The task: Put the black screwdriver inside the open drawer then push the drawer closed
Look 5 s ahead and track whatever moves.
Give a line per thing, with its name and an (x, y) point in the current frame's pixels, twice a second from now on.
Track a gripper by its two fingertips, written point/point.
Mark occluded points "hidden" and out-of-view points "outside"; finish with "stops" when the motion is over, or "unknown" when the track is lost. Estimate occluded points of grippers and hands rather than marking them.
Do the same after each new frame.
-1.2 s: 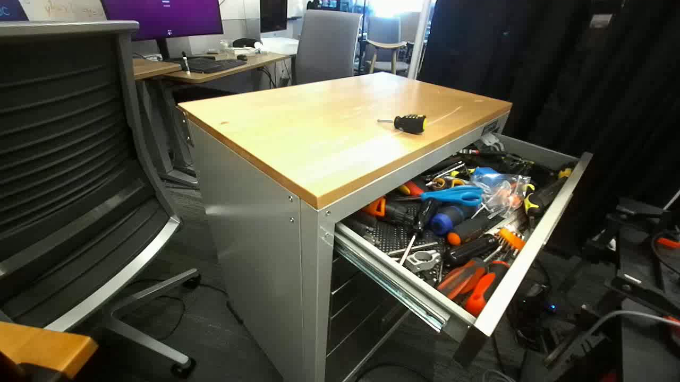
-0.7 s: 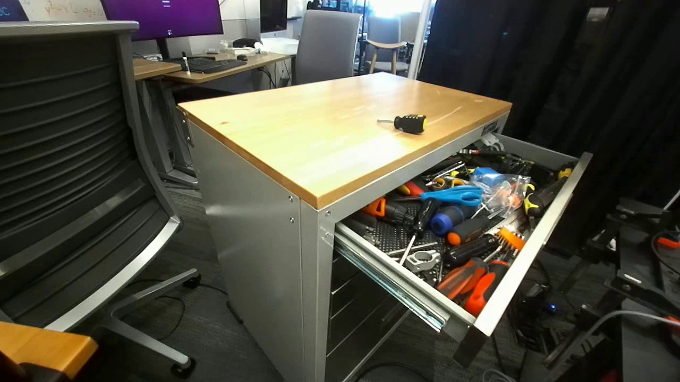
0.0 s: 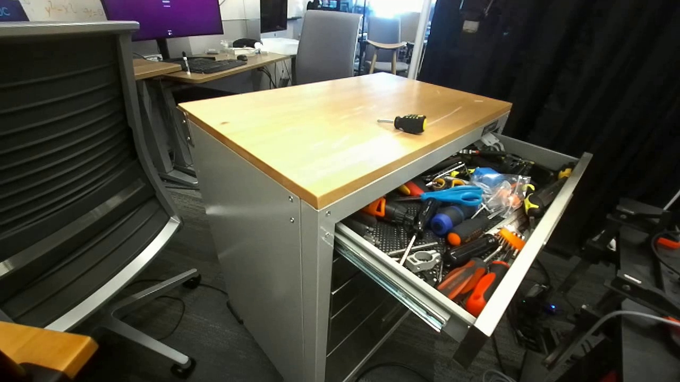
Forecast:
black and yellow stubby screwdriver: (406, 123) (406, 123) (406, 123) (406, 123) (410, 123) (441, 131) (473, 159) (481, 179) (480, 178) (479, 177) hidden
metal tool drawer: (467, 227) (467, 227) (467, 227) (467, 227) (467, 227) (467, 227) (467, 227) (467, 227) (467, 227) (467, 227) (446, 218)
gripper: (482, 43)/(466, 52) (437, 77)/(419, 88) (427, 102)/(409, 113) (422, 117)/(409, 125) (419, 129)/(412, 133) (454, 135)/(446, 140) (493, 149)/(485, 155) (517, 152)/(499, 165) (579, 178)/(555, 195) (609, 205)/(593, 217) (570, 214)/(568, 215)

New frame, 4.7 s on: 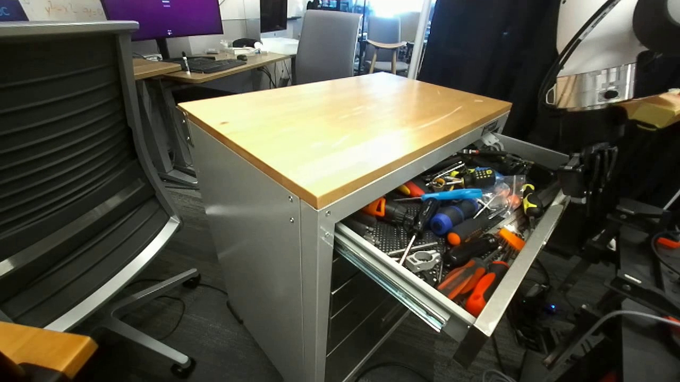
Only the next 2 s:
metal tool drawer: (467, 227) (427, 210) (386, 192) (369, 184) (369, 184)
gripper: (591, 209)/(581, 216) (549, 210)/(549, 210) (482, 184)/(482, 184) (448, 166)/(448, 167) (459, 132)/(454, 135)

